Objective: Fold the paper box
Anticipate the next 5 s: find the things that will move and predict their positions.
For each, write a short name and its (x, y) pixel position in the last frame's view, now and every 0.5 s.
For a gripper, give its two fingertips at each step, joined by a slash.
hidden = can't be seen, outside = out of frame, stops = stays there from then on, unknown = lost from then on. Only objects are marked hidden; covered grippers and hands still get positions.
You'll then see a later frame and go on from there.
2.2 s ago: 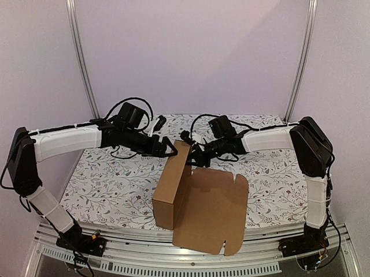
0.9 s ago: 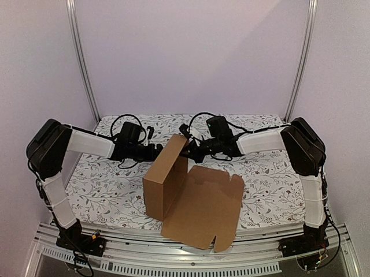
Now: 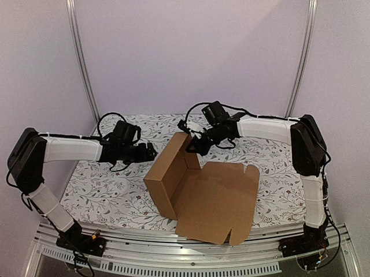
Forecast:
brown cardboard box: (202, 193) (227, 180) (229, 174) (229, 170) (229, 169) (228, 165) (222, 159) (220, 157) (220, 158) (225, 161) (230, 160)
robot's left gripper: (138, 157)/(156, 153) (122, 155)/(140, 151) (126, 158)/(142, 155) (159, 142)/(174, 147) (178, 137)/(189, 144) (171, 145)/(182, 155) (175, 143)/(182, 151) (170, 138)/(179, 148) (169, 139)/(178, 148) (180, 144)/(183, 147) (186, 147)/(187, 148)
robot's right gripper: (188, 150)/(188, 149) (199, 149)/(199, 144) (207, 144)/(203, 126) (219, 126)/(220, 103) (235, 125)/(239, 112) (228, 123)/(228, 121) (220, 122)/(220, 121) (218, 120)/(218, 119) (218, 121)/(218, 120) (221, 125)/(221, 124) (225, 123)/(226, 121)

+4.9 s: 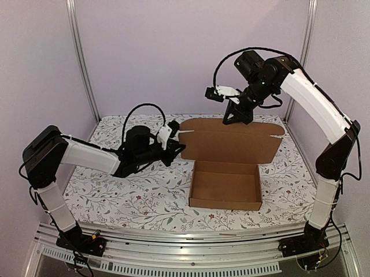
brown cardboard box: (228, 160) (232, 160) (233, 163) (236, 162) (227, 150) (218, 151) (216, 152) (215, 151) (214, 150) (214, 146) (214, 139)
robot's left gripper: (184, 145)/(186, 147) (184, 148)/(190, 155) (190, 143)/(193, 149) (196, 148)/(197, 148) (192, 143)/(192, 144) (174, 142)/(174, 142) (176, 141)/(176, 141) (175, 141)/(175, 141) (175, 141)/(175, 141) (173, 137)/(173, 137) (181, 134)/(181, 134)
robot's right gripper: (224, 123)/(224, 123) (224, 121)/(225, 120) (220, 122)/(220, 120) (221, 122)/(222, 121) (258, 111)/(265, 100) (270, 122)/(275, 112) (253, 122)/(254, 114) (249, 121)/(250, 115) (247, 120)/(249, 113) (242, 123)/(243, 120) (240, 117)/(241, 117)

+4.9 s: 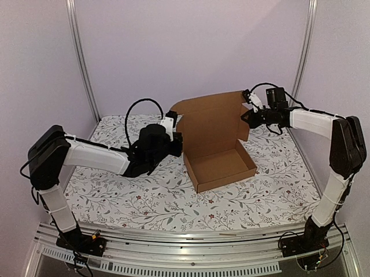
brown cardboard box: (214, 140) (209, 132) (209, 136) (208, 139) (211, 153) (214, 164) (216, 165) (222, 164) (225, 162) (229, 160) (231, 163)
robot's left gripper: (180, 134)/(181, 134) (182, 122)/(182, 122) (170, 128)/(194, 131) (122, 122)/(144, 130) (132, 129)/(147, 134) (157, 143)/(166, 150) (172, 145)/(178, 155) (172, 155)/(177, 168) (182, 157)/(187, 169) (192, 158)/(195, 165) (195, 158)/(198, 166)
robot's right gripper: (241, 118)/(242, 118) (238, 112)/(239, 112) (240, 114)/(241, 114) (247, 123)/(247, 123) (249, 132)/(249, 131) (250, 135)/(250, 134) (248, 132)/(248, 131) (247, 132)/(247, 132) (248, 133)/(248, 133) (250, 132)/(250, 132) (251, 131)/(251, 131)

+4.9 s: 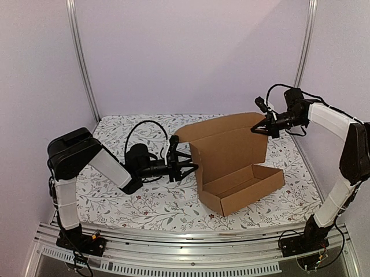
brown cardboard box: (231, 162) (228, 170) (226, 174) (223, 174) (223, 174) (221, 170) (221, 170) (219, 166) (219, 169) (216, 167) (216, 164)
robot's left gripper: (195, 158)/(198, 166) (196, 156)/(198, 160) (195, 158)/(195, 159) (190, 154)/(190, 155) (188, 153)/(189, 154) (184, 149)/(184, 149) (185, 149)/(185, 150) (181, 145)/(181, 146) (182, 147)/(182, 148) (177, 143)/(178, 144) (180, 144)/(180, 145)
robot's right gripper: (251, 130)/(251, 130) (254, 136)/(254, 135) (264, 133)/(263, 127) (276, 130)/(276, 126) (264, 151)/(261, 144) (266, 146)/(263, 137) (259, 151)/(253, 141) (265, 144)/(261, 131) (260, 149)/(251, 132) (265, 146)/(258, 127) (262, 149)/(253, 129)

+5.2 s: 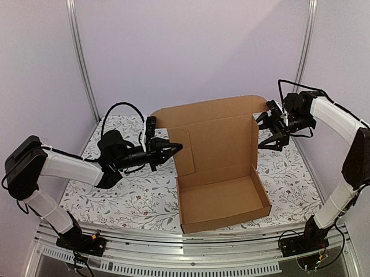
brown cardboard box: (217, 164) (217, 162) (217, 159) (218, 144) (215, 132) (210, 152) (209, 166) (211, 169) (212, 168) (213, 168) (216, 169)
robot's left gripper: (181, 145)/(181, 145) (183, 144)/(183, 144) (183, 141)/(183, 142) (181, 119)/(181, 119) (182, 103)/(182, 104) (177, 112)/(177, 113) (179, 145)/(179, 148) (165, 128)/(174, 144) (182, 77)/(193, 98) (208, 124)/(210, 133) (210, 130)/(210, 130)
robot's right gripper: (258, 146)/(249, 129) (247, 138)/(244, 134) (246, 135)/(245, 132) (248, 107)/(246, 104) (241, 101)/(241, 100) (239, 103)/(241, 102) (269, 103)/(272, 95) (257, 124)/(260, 111) (262, 129)/(266, 117) (267, 131)/(268, 127) (262, 135)/(264, 131)

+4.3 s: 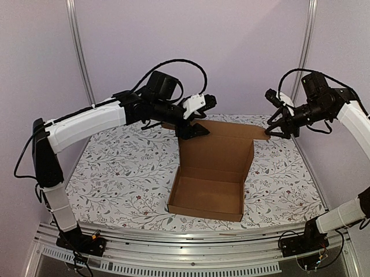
brown cardboard box: (212, 168) (214, 169) (217, 170) (219, 171) (220, 174) (220, 175) (221, 176) (221, 175) (219, 176) stops
robot's left gripper: (205, 117)/(208, 132) (209, 129)/(209, 130) (211, 134)/(211, 134) (211, 131)/(211, 133) (212, 131)/(212, 131) (213, 132)/(213, 133) (212, 134)/(212, 134) (211, 134)/(211, 134) (211, 134)/(211, 134) (210, 132)/(210, 133) (210, 131)/(210, 136)
robot's right gripper: (266, 132)/(269, 123) (262, 132)/(263, 130) (283, 115)/(286, 108) (269, 134)/(270, 125) (268, 140)/(265, 126) (265, 143)/(259, 126) (267, 140)/(262, 122) (269, 142)/(264, 123) (268, 150)/(261, 126) (266, 154)/(256, 131) (269, 135)/(265, 119)

